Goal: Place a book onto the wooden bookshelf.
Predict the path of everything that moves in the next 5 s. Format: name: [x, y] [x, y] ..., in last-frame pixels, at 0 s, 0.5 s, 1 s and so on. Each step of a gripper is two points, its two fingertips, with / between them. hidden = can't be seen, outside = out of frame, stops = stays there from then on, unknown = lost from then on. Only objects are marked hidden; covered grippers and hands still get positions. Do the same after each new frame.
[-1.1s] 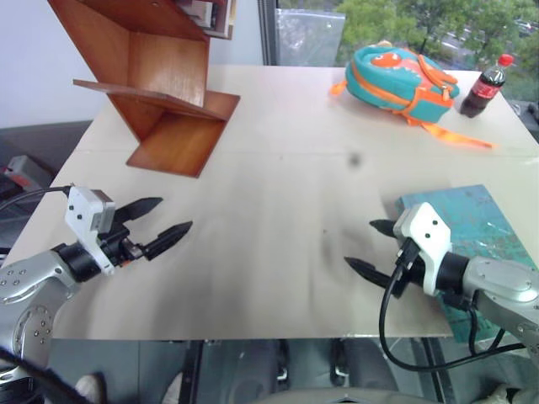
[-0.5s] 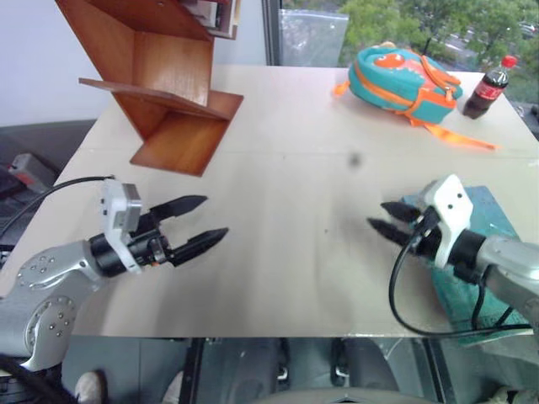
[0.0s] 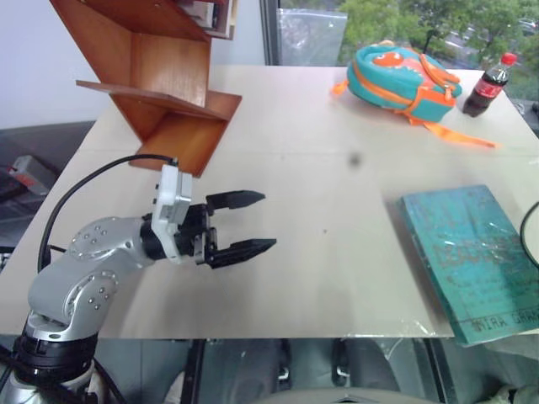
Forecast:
teal book: [473, 257] [468, 255] [382, 238] [358, 233] [350, 231] [348, 233] [348, 233] [340, 230] [304, 157] [241, 86] [168, 59]
left gripper: [265, 196]/[277, 241] [272, 204]/[273, 258] [270, 198]/[275, 249] [258, 210]/[264, 256] [242, 214]/[251, 253] [244, 217]/[257, 244] [293, 233]/[302, 233] [306, 230]/[313, 225] [274, 177]/[281, 171] [216, 111]/[221, 102] [154, 69]/[154, 59]
right gripper: outside outside [451, 230]/[430, 246] [434, 219]/[409, 237] [425, 217]/[400, 239] [437, 220]/[410, 249] [411, 220]/[386, 267] [408, 218]/[380, 267] [406, 206]/[378, 253] [395, 180]/[369, 227] [382, 135]/[353, 185]

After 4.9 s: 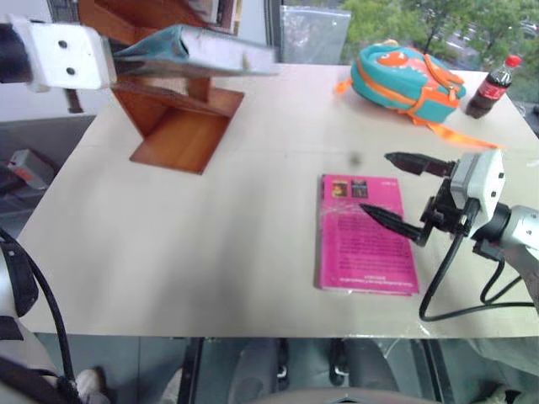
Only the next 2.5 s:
teal book: [184, 54] [152, 67] [131, 76] [132, 78] [134, 77] [137, 77]
left gripper: [164, 67]/[164, 57] [136, 81]/[131, 65] [113, 96]/[102, 73] [193, 130]/[192, 124] [225, 105]/[227, 96] [264, 155]/[267, 149]
right gripper: [384, 156]/[359, 205] [373, 133]/[345, 184] [360, 131]/[334, 182] [364, 137]/[337, 186] [383, 146]/[352, 193] [397, 170]/[367, 208]

